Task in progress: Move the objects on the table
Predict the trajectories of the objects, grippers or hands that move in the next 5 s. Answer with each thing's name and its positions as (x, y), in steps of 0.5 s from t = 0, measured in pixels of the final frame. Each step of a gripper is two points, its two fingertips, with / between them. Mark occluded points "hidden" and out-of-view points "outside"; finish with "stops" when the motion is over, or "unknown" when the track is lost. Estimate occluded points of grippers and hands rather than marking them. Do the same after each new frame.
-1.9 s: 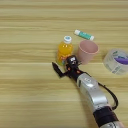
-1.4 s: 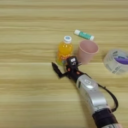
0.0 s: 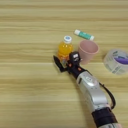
orange juice bottle: (64, 52) (64, 52) (66, 51) (77, 43) (87, 35) (102, 27) (122, 26) hidden hidden hidden hidden
black robot gripper: (54, 55)/(70, 50) (54, 55)/(70, 51) (57, 54)/(71, 50) (66, 45)/(81, 42) (74, 37)/(91, 35) (87, 28)/(106, 28) (113, 24)/(124, 27) outside outside outside outside

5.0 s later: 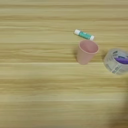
orange juice bottle: hidden (126, 54) (123, 52) (121, 50) (120, 50) (120, 52) stops
pink plastic cup: (87, 52) (87, 52) (84, 51) (81, 51) (80, 51) (78, 51) stops
clear tape roll with purple insert: (117, 61) (110, 58) (102, 56) (98, 56) (97, 55) (95, 55) stops
black robot gripper: outside (121, 51)/(127, 51) (116, 51)/(127, 51) (112, 50)/(127, 50) (110, 51)/(126, 51) (106, 56)/(125, 55) (107, 60)/(126, 60) (93, 63)/(114, 60) (80, 63)/(100, 56) (74, 60)/(93, 53) (72, 58)/(90, 51)

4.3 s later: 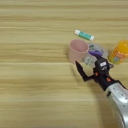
pink plastic cup: (78, 51) (78, 51) (78, 51) (78, 51) (77, 50) (73, 48) (69, 45) (63, 44) (59, 44) stops
clear tape roll with purple insert: (95, 55) (95, 55) (95, 55) (95, 55) (94, 55) (90, 55) (86, 55) (80, 56) (75, 57) (74, 58) (74, 59)
black robot gripper: (75, 61)/(94, 54) (73, 59)/(91, 52) (71, 57)/(89, 51) (70, 55)/(87, 49) (69, 53)/(85, 48) (69, 52)/(81, 48) (68, 51)/(77, 47) (65, 51)/(70, 49) (58, 55)/(65, 51) (58, 59)/(68, 52) (62, 62)/(75, 52)

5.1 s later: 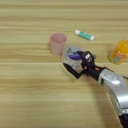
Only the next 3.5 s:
clear tape roll with purple insert: (74, 59) (70, 63) (66, 67) (59, 68) stops
black robot gripper: (63, 63)/(76, 52) (56, 71)/(67, 59) (48, 78)/(58, 64) (39, 79)/(49, 64) (35, 80)/(44, 64) (35, 71)/(46, 56) (42, 45)/(58, 32) (51, 38)/(68, 28)

